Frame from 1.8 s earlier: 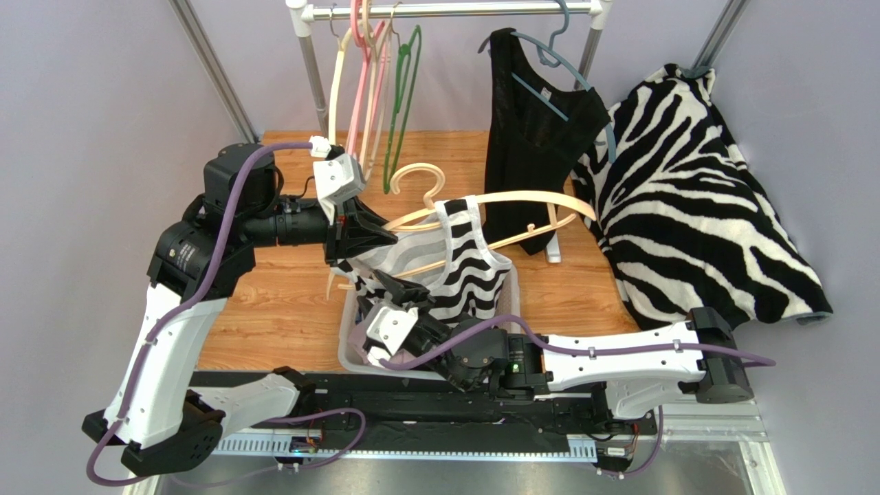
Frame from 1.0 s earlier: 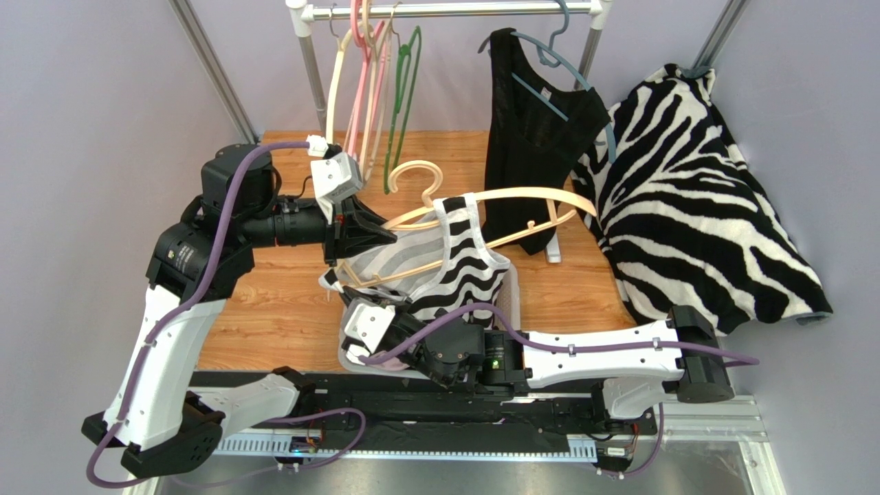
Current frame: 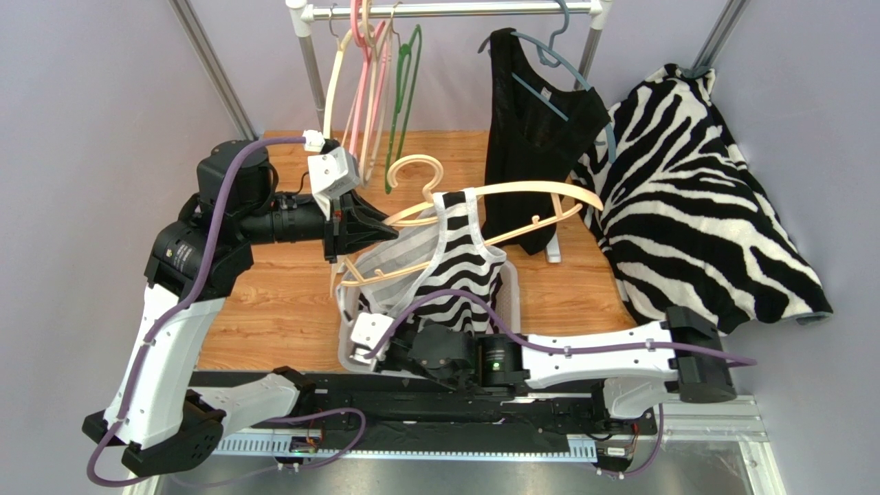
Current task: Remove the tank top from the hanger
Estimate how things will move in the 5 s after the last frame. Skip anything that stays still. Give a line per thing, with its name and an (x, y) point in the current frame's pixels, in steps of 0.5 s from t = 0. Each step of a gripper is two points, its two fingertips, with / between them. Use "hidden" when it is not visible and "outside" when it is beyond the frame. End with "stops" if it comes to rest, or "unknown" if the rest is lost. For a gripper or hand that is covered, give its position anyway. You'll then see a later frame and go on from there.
cream plastic hanger: (463, 220) (453, 222) (434, 229) (432, 231) (431, 232) (424, 239) (407, 238) (373, 210) (378, 196) (387, 200) (390, 202)
black-and-white striped tank top: (437, 282) (431, 292) (430, 299) (430, 301) (433, 300) (451, 293) (463, 294) (455, 308) (446, 317) stops
robot's left gripper: (396, 228)/(397, 232) (393, 228)/(394, 232) (378, 233)/(379, 237) (377, 235)/(378, 239) (377, 236)/(379, 240) (376, 236)/(377, 240) (348, 261)/(349, 265) (309, 232)/(312, 236) (309, 224)/(312, 228) (322, 227)/(324, 231) (321, 228)/(324, 232)
robot's right gripper: (359, 327)/(359, 327) (432, 309)/(461, 271) (460, 265)/(494, 229) (449, 243)/(482, 214) (449, 236)/(450, 235) (482, 214)/(482, 214) (568, 200)/(568, 200) (525, 234)/(525, 234) (443, 298)/(443, 298) (440, 322)/(440, 322) (424, 329)/(443, 317)

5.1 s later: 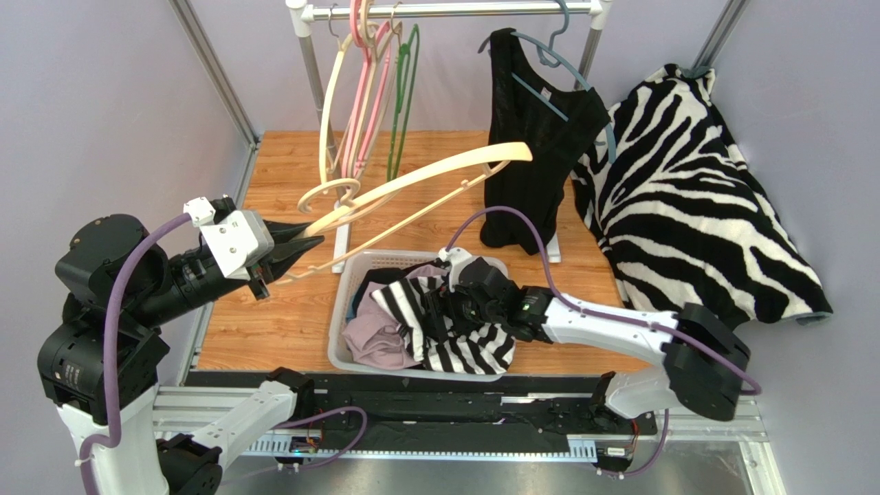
cream plastic hanger: (390, 202) (392, 225) (407, 259) (423, 279) (426, 284) (439, 277) (474, 214) (476, 165) (500, 129) (514, 118) (505, 105)
robot's left gripper: (321, 228)/(324, 232) (336, 241)/(338, 245) (356, 257)/(357, 262) (370, 270)/(370, 275) (363, 271)/(363, 276) (349, 251)/(355, 309) (311, 212)/(338, 267) (311, 220)/(337, 272) (315, 227)/(338, 278) stops
robot's right gripper: (423, 331)/(448, 315) (465, 303)/(488, 256) (486, 313)/(500, 251) (474, 293)/(489, 234) (454, 285)/(456, 273) (479, 291)/(480, 283) (520, 237)/(525, 231) (513, 176)/(520, 172) (528, 170)/(535, 164) (545, 150)/(553, 146) (516, 132)/(523, 129)

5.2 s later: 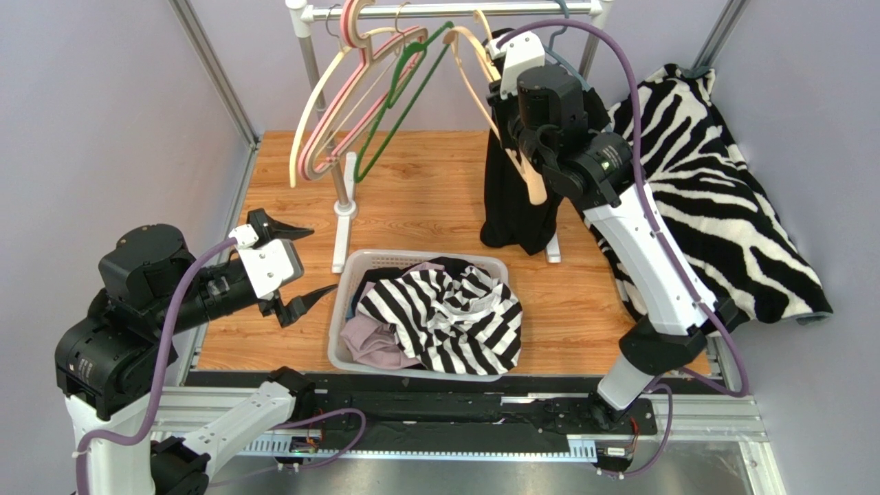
cream plastic hanger: (500, 99) (487, 86) (472, 76) (455, 81) (429, 85) (432, 87) (438, 86) (446, 80) (445, 81) (442, 84) (437, 87)
robot's right gripper: (506, 112)/(513, 110) (494, 95)/(501, 92) (478, 87)/(485, 85) (453, 89)/(459, 87) (426, 106)/(448, 99) (458, 78)/(503, 64) (575, 52)/(638, 48) (577, 101)/(630, 100) (556, 104)/(592, 100) (564, 107)/(569, 107) (551, 98)/(556, 97)

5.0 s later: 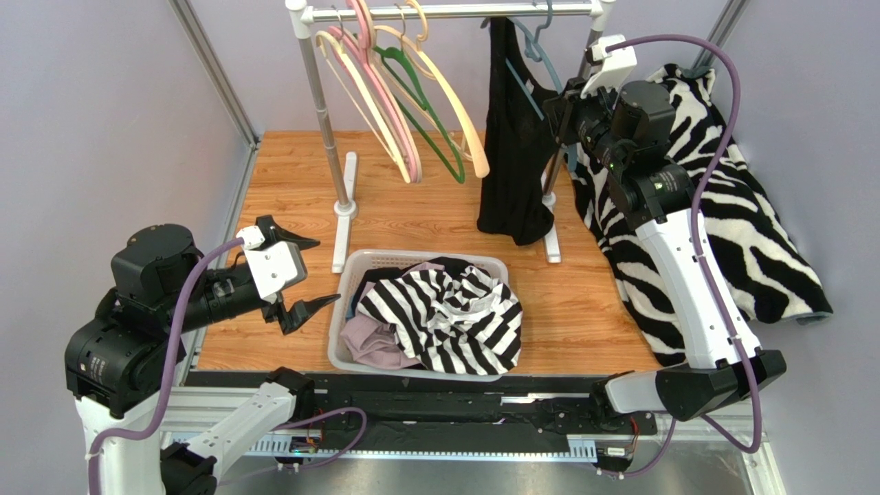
cream plastic hanger: (437, 87) (435, 87) (431, 91) (426, 94) (422, 94) hidden (415, 94) (414, 94) (410, 93) stops
black tank top: (520, 140) (523, 136) (544, 164) (567, 162) (511, 161) (484, 155) (433, 214) (427, 275) (431, 291) stops
blue plastic hanger: (539, 76) (552, 80) (590, 108) (674, 89) (634, 53) (598, 43) (432, 131) (416, 231) (428, 276) (420, 296) (420, 293)
robot's left gripper: (322, 243)/(341, 293) (320, 244)/(340, 293) (319, 243)/(339, 293) (313, 249)/(334, 299) (313, 250)/(335, 301) (313, 252)/(335, 303) (299, 251)/(327, 307) (299, 254)/(327, 310) (326, 249)/(345, 308) (356, 252)/(357, 311) (371, 247)/(367, 303)
robot's right gripper: (550, 101)/(555, 100) (560, 103)/(565, 102) (605, 157)/(610, 154) (688, 189)/(694, 182) (677, 109)/(682, 100) (635, 85)/(639, 77) (497, 172)/(500, 166) (472, 249)/(474, 243) (481, 293)/(482, 287) (478, 317)/(478, 311) (473, 312)/(474, 306)

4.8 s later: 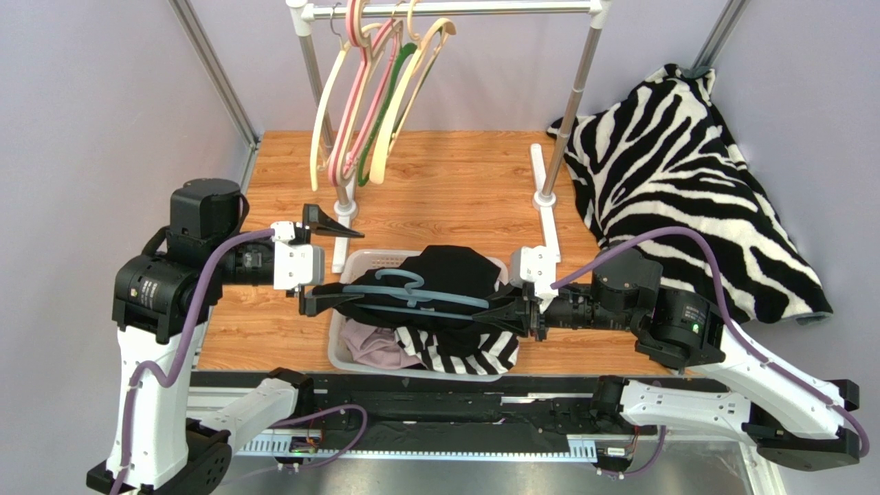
blue plastic hanger: (415, 298) (427, 286) (430, 280) (416, 282) (396, 282) (383, 276) (378, 266) stops
robot's left gripper: (364, 239)/(363, 295) (356, 244)/(356, 303) (362, 246)/(362, 294) (376, 268)/(376, 279) (381, 280)/(381, 280) (372, 279)/(372, 281) (361, 264)/(362, 266) stops
robot's right gripper: (473, 315)/(474, 309) (480, 304)/(480, 298) (491, 301)/(492, 295) (483, 300)/(484, 294) (455, 298)/(456, 292) (439, 276)/(450, 248) (479, 245)/(498, 222) (456, 283)/(473, 264) (443, 265)/(445, 262) (473, 251)/(473, 251) (474, 272)/(494, 255)

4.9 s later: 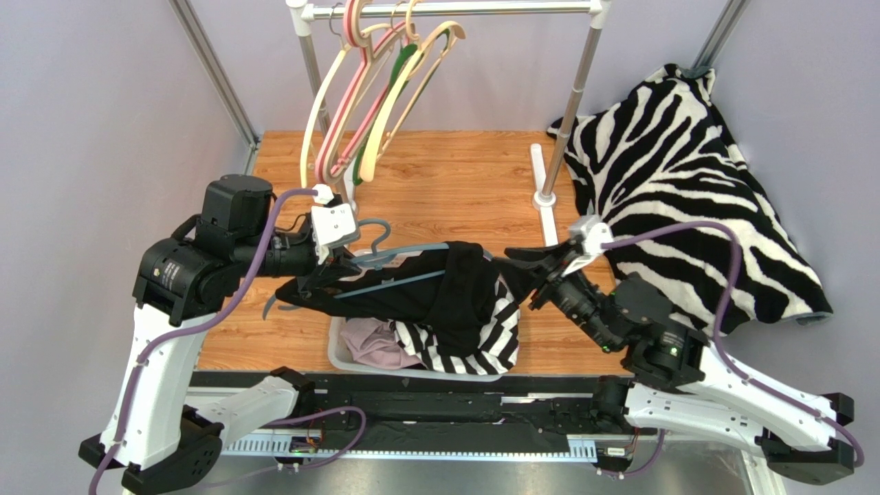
black tank top: (415, 293) (414, 291) (413, 290) (420, 287) (435, 277) (439, 280) (432, 286) (426, 289) (425, 292) stops
blue plastic hanger: (378, 265) (377, 264) (376, 263) (376, 264) (374, 263) (379, 260) (385, 250) (386, 243) (390, 256) (399, 277) (395, 280)
robot's left gripper: (360, 268)/(360, 270) (360, 267)/(361, 269) (358, 267)/(358, 269) (358, 269)/(359, 271) (358, 268)/(359, 271) (358, 268)/(359, 270) (357, 252)/(358, 255) (362, 246)/(363, 249) (365, 251)/(365, 253) (370, 274)/(369, 277) (372, 278)/(372, 281)
robot's right gripper: (491, 260)/(504, 251) (465, 278)/(487, 259) (445, 269)/(455, 261) (451, 252)/(451, 252) (531, 201)/(531, 201) (546, 223)/(546, 223) (516, 271)/(516, 271) (457, 317)/(484, 281) (500, 267)/(535, 215) (457, 304)/(470, 242) (453, 301)/(456, 275)

